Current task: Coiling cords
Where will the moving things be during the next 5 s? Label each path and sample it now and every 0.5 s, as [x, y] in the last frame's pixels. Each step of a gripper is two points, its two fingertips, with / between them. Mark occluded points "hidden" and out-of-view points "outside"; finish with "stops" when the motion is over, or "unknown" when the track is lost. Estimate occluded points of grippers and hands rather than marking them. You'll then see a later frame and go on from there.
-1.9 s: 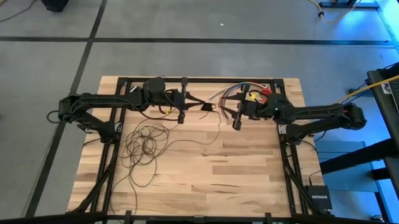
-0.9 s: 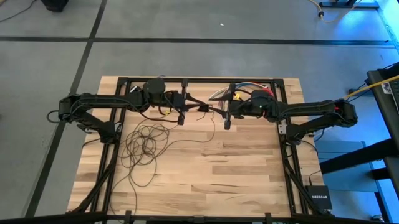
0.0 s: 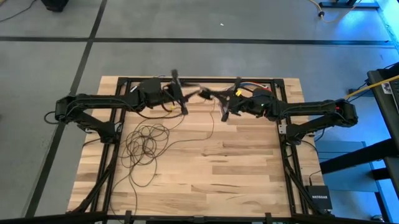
robot's left gripper: [200, 85]/[201, 90] [199, 91]/[201, 97] [212, 96]/[213, 102] [210, 94]/[210, 96] [200, 83]/[200, 83] [184, 69]/[184, 70] [188, 75]/[188, 76] [188, 71]/[188, 72] [197, 86]/[197, 86] [210, 93]/[210, 93] [214, 94]/[214, 95]
robot's right gripper: [211, 92]/[211, 92] [220, 77]/[220, 76] [220, 75]/[220, 75] [219, 77]/[219, 76] [217, 81]/[217, 81] [215, 90]/[215, 90] [215, 88]/[215, 88] [212, 88]/[212, 88] [214, 81]/[214, 81] stops

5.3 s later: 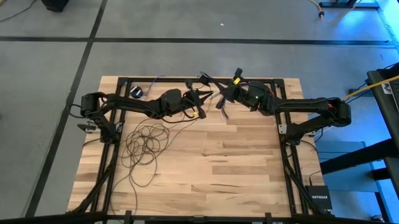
robot's left gripper: [213, 94]/[213, 94] [211, 90]/[211, 90] [210, 82]/[210, 82] [209, 82]/[209, 82] [208, 81]/[209, 84] [206, 83]/[207, 86] [205, 86]/[206, 89] [204, 87]/[206, 90] [203, 88]/[203, 88] [193, 75]/[193, 76] [194, 78]/[194, 79]

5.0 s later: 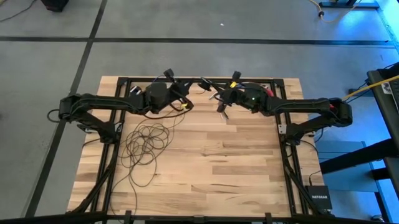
robot's left gripper: [194, 78]/[194, 79] [198, 91]/[198, 92] [195, 96]/[197, 101] [206, 99]/[208, 103] [211, 99]/[213, 103] [211, 99]/[213, 103] [206, 95]/[206, 96] [191, 72]/[191, 72] [209, 92]/[209, 92] [215, 93]/[215, 93] [209, 91]/[209, 91]

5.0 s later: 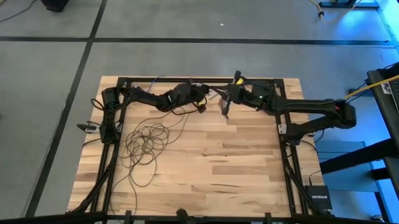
black power cord with adapter: [154, 138] [155, 138] [156, 138] [156, 138] [158, 139] [159, 140] [162, 138] [168, 128] [175, 118] stops
robot's left gripper: [209, 91]/[209, 91] [202, 85]/[202, 85] [198, 93]/[198, 93] [193, 96]/[194, 100] [185, 99]/[187, 106] [144, 143]/[147, 150] [143, 140]/[147, 146] [163, 95]/[168, 101] [170, 89]/[175, 95] [190, 100]/[192, 108] [200, 108]/[201, 116]
robot's right gripper: [210, 88]/[211, 87] [222, 94]/[222, 94] [223, 93]/[223, 92] [223, 94]/[223, 93] [225, 97]/[225, 96] [225, 98]/[225, 97] [224, 98]/[224, 98] [223, 99]/[223, 99] [222, 100]/[222, 100] [220, 103]/[220, 103] [213, 109]/[213, 109]

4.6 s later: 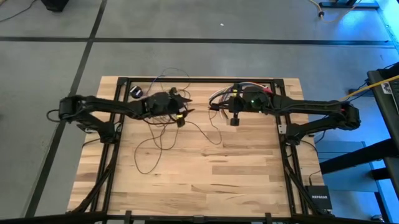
robot's left gripper: [193, 102]/[195, 110] [200, 108]/[201, 117] [200, 109]/[201, 117] [200, 115]/[200, 119] [200, 116]/[200, 116] [201, 98]/[201, 98] [202, 87]/[202, 87] [202, 88]/[202, 88] [202, 89]/[202, 89] [204, 93]/[204, 94] [208, 100]/[208, 100]
robot's right gripper: [219, 104]/[219, 104] [212, 110]/[212, 110] [209, 116]/[209, 116] [207, 117]/[207, 117] [207, 117]/[206, 117] [216, 105]/[216, 97] [213, 114]/[215, 107] [205, 118]/[207, 111] [208, 112]/[208, 111] [226, 91]/[226, 91] [215, 100]/[215, 100]

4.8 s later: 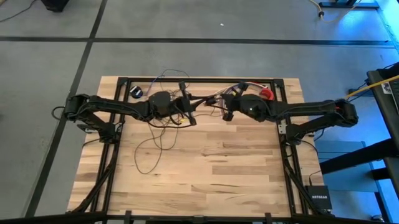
robot's left gripper: [208, 98]/[208, 98] [208, 99]/[208, 100] [208, 100]/[208, 100] [208, 101]/[208, 101] [209, 106]/[209, 106] [209, 106]/[209, 106] [210, 105]/[210, 105] [210, 105]/[210, 105] [209, 102]/[210, 106] [204, 90]/[207, 98] [200, 88]/[203, 95]
robot's right gripper: [221, 95]/[221, 94] [210, 109]/[210, 106] [221, 104]/[223, 97] [222, 108]/[223, 101] [216, 109]/[217, 101] [213, 107]/[213, 106] [213, 106]/[213, 105] [213, 102]/[213, 102] [213, 101]/[213, 101] [218, 89]/[218, 89] [221, 83]/[221, 83]

